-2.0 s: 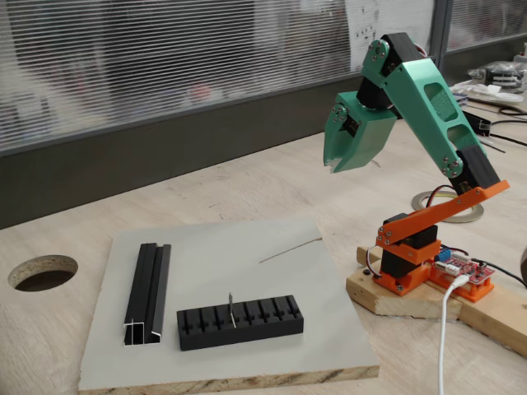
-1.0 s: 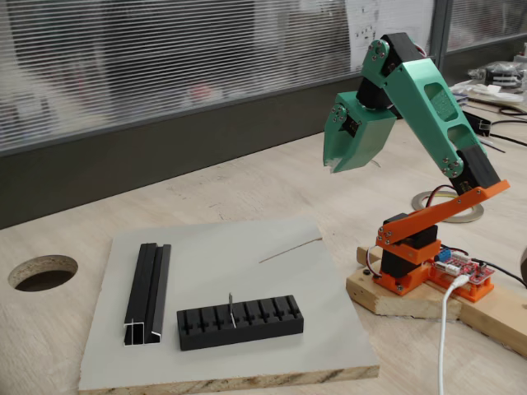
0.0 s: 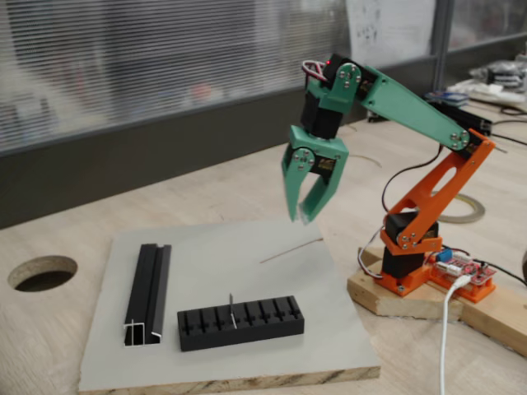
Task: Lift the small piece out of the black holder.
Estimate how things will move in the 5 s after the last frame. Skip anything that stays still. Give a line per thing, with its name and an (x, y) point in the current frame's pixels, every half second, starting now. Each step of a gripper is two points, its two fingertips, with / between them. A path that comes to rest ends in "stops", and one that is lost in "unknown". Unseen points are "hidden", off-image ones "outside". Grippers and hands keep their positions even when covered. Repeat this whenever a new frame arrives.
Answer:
gripper: (307, 234)/(308, 231) (274, 268)/(275, 264) (258, 282)/(259, 277) (229, 281)/(233, 272) (229, 284)/(229, 267) (253, 292)/(252, 274) (258, 307)/(257, 288) (246, 322)/(244, 302) (243, 314)/(244, 295) stops

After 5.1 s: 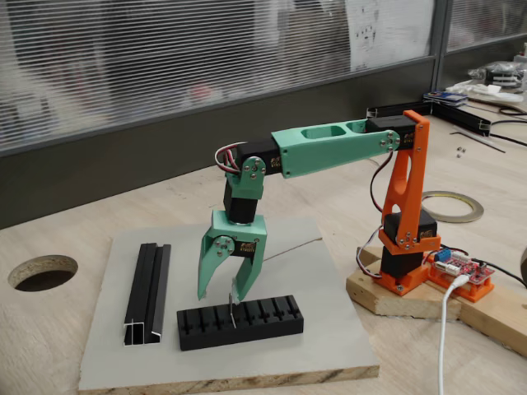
small metal piece: (232, 311) (232, 311) (232, 311) (232, 311) (232, 311) (232, 311) (232, 311) (234, 311) (235, 311) (233, 302) (222, 259)
gripper: (239, 314)/(244, 295) (240, 317)/(244, 298) (242, 321)/(245, 302) (246, 328)/(248, 308) (243, 318)/(249, 299) (243, 318)/(249, 298) (244, 321)/(248, 302) (244, 323)/(248, 304) (243, 321)/(244, 318) (237, 311)/(237, 308) (222, 266)/(223, 264)

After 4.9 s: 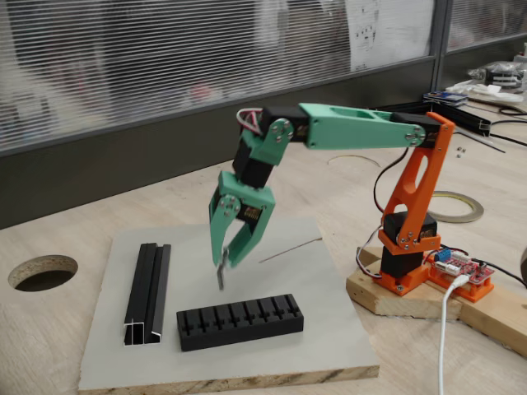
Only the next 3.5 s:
small metal piece: (221, 270) (226, 214) (227, 193) (229, 177) (229, 176) (229, 173) stops
gripper: (224, 277)/(224, 275) (222, 224)/(223, 223) (223, 202)/(224, 201) (226, 188)/(227, 187) (226, 187)/(227, 186) (226, 187)/(227, 186) (226, 181)/(228, 180) (227, 181)/(228, 180)

